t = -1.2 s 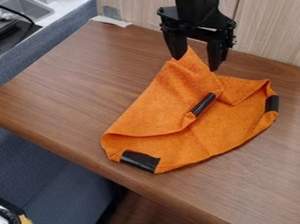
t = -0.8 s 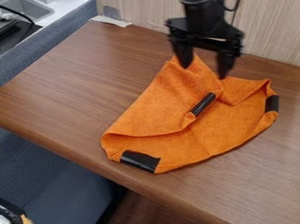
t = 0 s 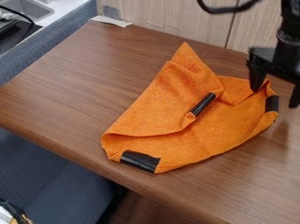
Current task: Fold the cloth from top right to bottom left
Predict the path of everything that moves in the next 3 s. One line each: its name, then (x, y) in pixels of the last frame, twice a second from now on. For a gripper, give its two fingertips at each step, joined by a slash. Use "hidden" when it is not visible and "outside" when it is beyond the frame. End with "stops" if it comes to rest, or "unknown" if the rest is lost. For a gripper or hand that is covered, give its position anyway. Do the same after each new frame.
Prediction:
orange cloth with black tape: (189, 114) (189, 114) (192, 114) (202, 112) (196, 113) (186, 118) (179, 124)
black robot gripper: (255, 92)/(292, 108) (260, 107)/(283, 118) (267, 110)/(276, 113) (278, 91)/(286, 94) (238, 71)/(246, 74) (200, 83)/(206, 85) (182, 108)/(188, 112)

